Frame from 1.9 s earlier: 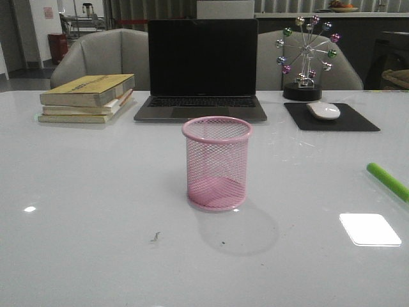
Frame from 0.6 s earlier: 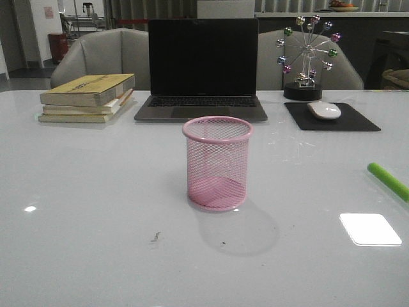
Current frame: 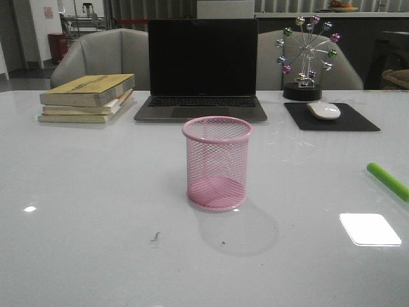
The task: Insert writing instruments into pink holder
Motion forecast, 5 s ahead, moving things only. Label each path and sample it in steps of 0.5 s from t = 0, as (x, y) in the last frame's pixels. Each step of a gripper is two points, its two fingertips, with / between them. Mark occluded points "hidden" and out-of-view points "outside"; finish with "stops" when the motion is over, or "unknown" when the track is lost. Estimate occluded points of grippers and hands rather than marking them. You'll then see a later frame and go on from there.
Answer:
green marker: (396, 189) (396, 189) (396, 189) (396, 189) (397, 189) (370, 130) (324, 31) (245, 45) (215, 130) (213, 151) (213, 151)
robot's right gripper: outside outside outside (383, 161)/outside (363, 182)/(397, 182) (373, 178)/(392, 178) (320, 3)/(340, 3) outside (196, 101)/(226, 95) (299, 45)/(338, 40) outside

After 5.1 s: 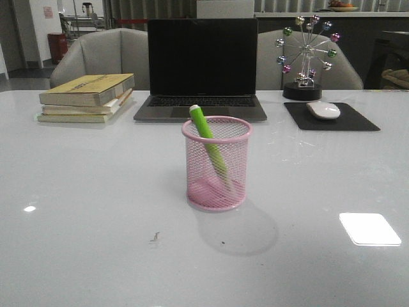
pink marker: hidden hidden hidden hidden (10, 81) (146, 40) (212, 81) (224, 142) (227, 151) stops
robot's left gripper: outside outside outside outside (18, 55)/(34, 56) outside (221, 61)/(236, 61) (197, 54)/(224, 56) outside outside outside

